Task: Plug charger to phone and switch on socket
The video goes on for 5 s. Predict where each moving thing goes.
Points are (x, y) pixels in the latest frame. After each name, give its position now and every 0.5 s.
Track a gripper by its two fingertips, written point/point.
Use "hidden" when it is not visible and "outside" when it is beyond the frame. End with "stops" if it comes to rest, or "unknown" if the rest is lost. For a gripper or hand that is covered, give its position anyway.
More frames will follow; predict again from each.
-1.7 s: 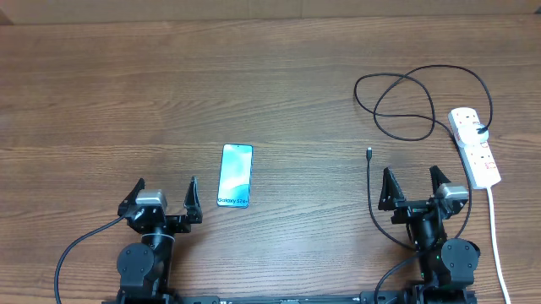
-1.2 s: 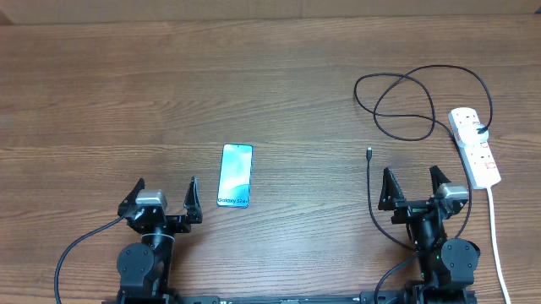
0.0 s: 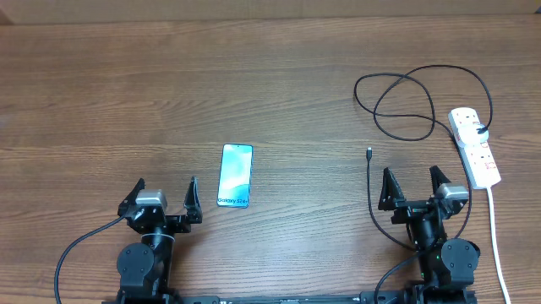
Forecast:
robot's left gripper: (145, 182)/(190, 180) (145, 182)/(190, 180) (145, 182)/(190, 180) (145, 182)/(190, 180) (145, 182)/(190, 180) (145, 182)/(190, 180) (145, 182)/(190, 180) (142, 182)/(187, 179) (154, 180)/(198, 183) (152, 168)/(198, 172) (160, 141)/(208, 149)

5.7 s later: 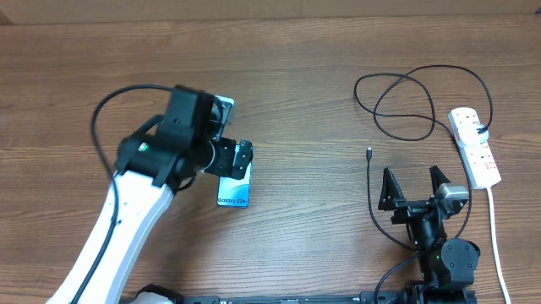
robot's left gripper: (204, 147)/(247, 157) (211, 169)/(250, 174) (212, 180)/(249, 184) (212, 181)/(250, 180) (219, 183)/(246, 178) (214, 185)/(251, 176) (216, 182)/(248, 177) (220, 181)/(243, 177) (220, 181)/(243, 177) (219, 181)/(244, 177) (213, 182)/(250, 177)

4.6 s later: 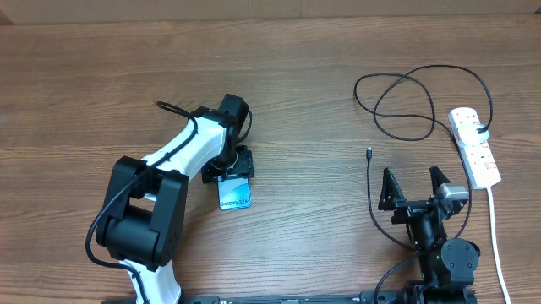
blue-screen smartphone: (233, 177) (233, 178) (233, 178) (232, 180) (233, 172) (242, 173) (255, 174) (271, 175) (281, 174) (293, 171) (299, 166)
robot's left gripper: (217, 181)/(246, 177) (213, 182)/(250, 177) (220, 181)/(244, 178) (220, 183)/(244, 179) (221, 176)/(246, 173) (230, 174)/(255, 169) (245, 181)/(269, 173) (262, 181)/(284, 169) (272, 180)/(292, 166) (284, 178)/(303, 161) (291, 175)/(307, 156)

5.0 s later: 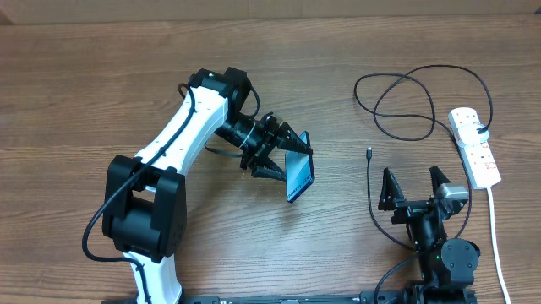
blue-screen smartphone: (299, 166) (302, 152) (305, 138) (307, 130) (307, 129) (307, 128) (306, 127) (305, 126) (306, 126) (314, 129) (319, 130)
robot's left gripper: (291, 175)/(307, 156) (295, 164)/(311, 145) (297, 144)/(313, 129) (297, 137)/(313, 122) (297, 137)/(313, 120) (297, 136)/(313, 119) (294, 135)/(310, 116) (294, 135)/(309, 116) (297, 135)/(313, 117) (304, 139)/(320, 121) (310, 140)/(327, 123)
robot's right gripper: (388, 170)/(431, 168) (387, 170)/(429, 168) (364, 184)/(384, 177) (356, 193)/(369, 184) (350, 190)/(369, 186) (342, 166)/(368, 160) (302, 166)/(331, 151) (299, 142)/(328, 136) (302, 138)/(325, 134) (303, 138)/(323, 136) (306, 138)/(321, 136)

